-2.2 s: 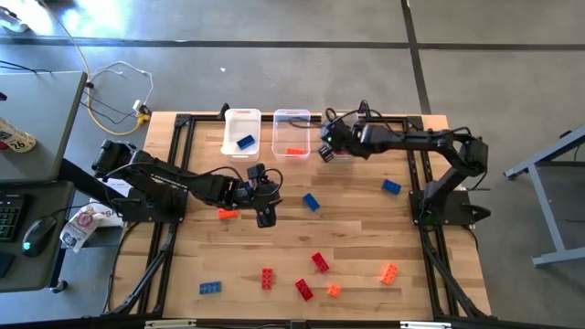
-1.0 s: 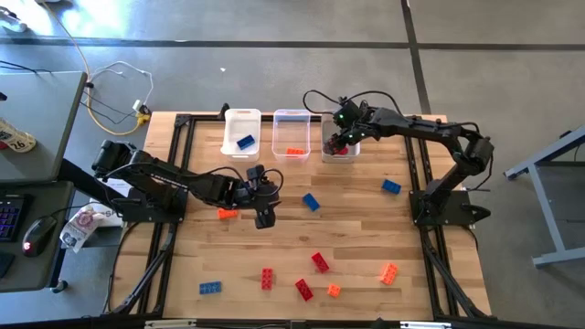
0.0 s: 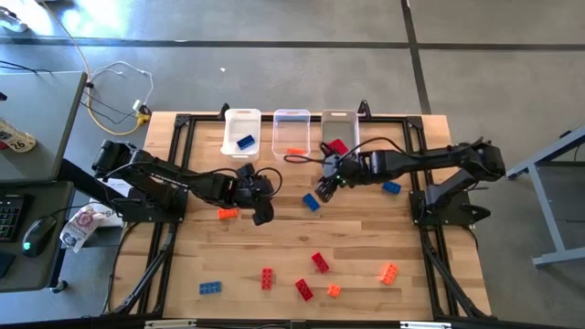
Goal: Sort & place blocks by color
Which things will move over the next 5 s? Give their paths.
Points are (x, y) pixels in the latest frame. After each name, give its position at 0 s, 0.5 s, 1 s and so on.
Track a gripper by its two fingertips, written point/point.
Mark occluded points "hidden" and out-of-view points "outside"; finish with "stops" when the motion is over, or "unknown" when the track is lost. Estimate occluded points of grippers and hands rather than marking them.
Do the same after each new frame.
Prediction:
blue block: (311, 202) (311, 202) (311, 202) (311, 202) hidden hidden hidden hidden hidden (293, 196) (292, 194)
robot's left gripper: (267, 185)/(272, 197) (267, 185)/(272, 197) (267, 185)/(271, 197) (267, 185)/(271, 197) (267, 185)/(272, 197) (267, 184)/(272, 196) (272, 187)/(277, 198) (282, 194)/(285, 203) (284, 193)/(288, 201) (287, 193)/(291, 201) (289, 194)/(290, 199)
robot's right gripper: (319, 180)/(326, 173) (312, 196)/(319, 187) (310, 201)/(318, 192) (309, 206)/(317, 198) (311, 210)/(319, 201) (314, 209)/(318, 204) (308, 210)/(311, 204) (305, 208)/(307, 201) (296, 202)/(297, 195) stops

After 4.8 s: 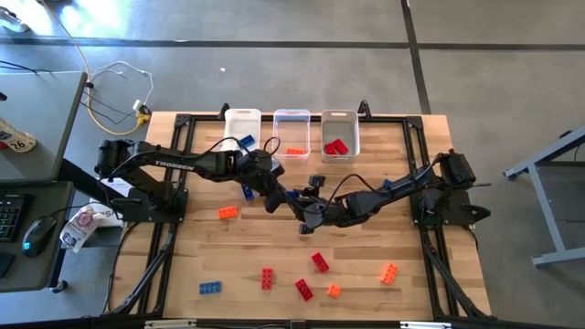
blue block: (292, 196) (291, 193) (279, 181) (259, 148) hidden (248, 145) stops
robot's left gripper: (288, 193)/(291, 200) (289, 194)/(290, 197) (276, 180)/(278, 183) (253, 146)/(255, 149) (239, 134)/(241, 137) (235, 136)/(238, 139) (236, 137)/(241, 142) (236, 137)/(243, 144) (237, 136)/(244, 144) (242, 147)/(248, 154) (243, 151)/(249, 158)
robot's right gripper: (292, 199)/(294, 193) (293, 199)/(295, 189) (295, 204)/(301, 189) (301, 216)/(307, 201) (305, 229)/(310, 215) (307, 239)/(312, 224) (310, 251)/(316, 237) (309, 253)/(315, 238) (312, 255)/(318, 242) stops

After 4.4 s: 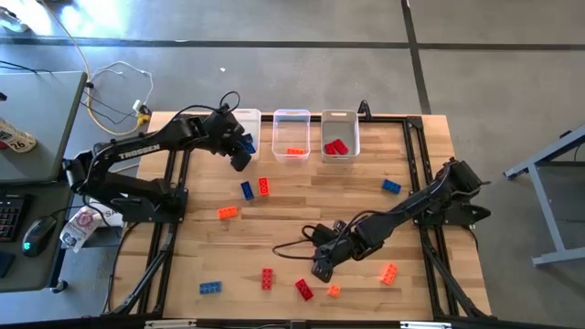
robot's left gripper: (242, 147)/(248, 154) (243, 150)/(249, 157) (244, 152)/(250, 158) (244, 152)/(250, 158) (244, 152)/(250, 158) (244, 152)/(250, 158) (244, 151)/(250, 158) (245, 151)/(249, 159) (249, 161)/(252, 171) (245, 175)/(248, 185) (241, 183)/(244, 193)
robot's right gripper: (315, 260)/(321, 248) (312, 259)/(319, 247) (316, 259)/(324, 247) (316, 261)/(324, 249) (314, 264)/(322, 253) (316, 266)/(323, 255) (320, 256)/(324, 251) (315, 229)/(320, 224) (318, 188)/(323, 183) (330, 150)/(334, 145) (344, 129)/(348, 125)

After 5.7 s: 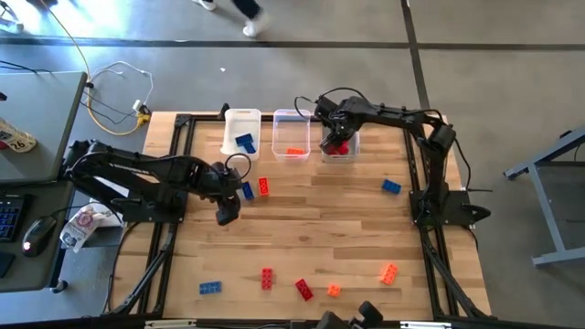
robot's left gripper: (236, 194)/(239, 204) (226, 210)/(229, 220) (218, 226)/(221, 237) (215, 231)/(218, 242) (212, 241)/(214, 252) (211, 251)/(213, 263) (204, 261)/(206, 273) (203, 270)/(205, 281) (203, 278)/(204, 289) stops

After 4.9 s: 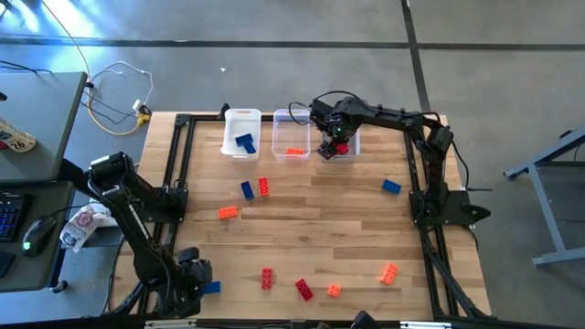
blue block: (210, 288) (211, 287) (211, 285) (215, 280) (220, 249) (222, 202) (222, 171) (227, 155) (235, 147) (242, 141) (246, 138)
robot's left gripper: (205, 280)/(205, 293) (207, 282)/(208, 294) (207, 280)/(208, 292) (212, 278)/(213, 285) (216, 248)/(219, 255) (219, 197)/(222, 204) (215, 166)/(219, 172) (223, 154)/(227, 159) (227, 142)/(231, 147) (234, 143)/(238, 147) (237, 140)/(242, 144)
robot's right gripper: (331, 152)/(342, 141) (331, 151)/(342, 141) (331, 152)/(342, 141) (332, 150)/(343, 139) (330, 153)/(340, 141) (323, 175)/(331, 161) (319, 196)/(327, 181) (318, 218)/(325, 202) (319, 242)/(322, 223) (326, 262)/(328, 243) (326, 277)/(328, 256)

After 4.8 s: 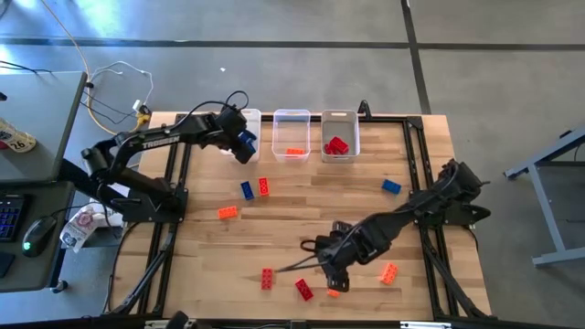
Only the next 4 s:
robot's left gripper: (237, 142)/(242, 146) (235, 138)/(241, 142) (235, 139)/(243, 144) (248, 146)/(255, 151) (260, 167)/(266, 173) (264, 184)/(270, 190) stops
robot's right gripper: (327, 272)/(329, 252) (329, 285)/(329, 264) (334, 298)/(332, 277) (338, 299)/(334, 279) (341, 298)/(331, 280) (342, 300)/(328, 284) (340, 302)/(326, 287) (340, 300)/(327, 286) (338, 295)/(332, 289)

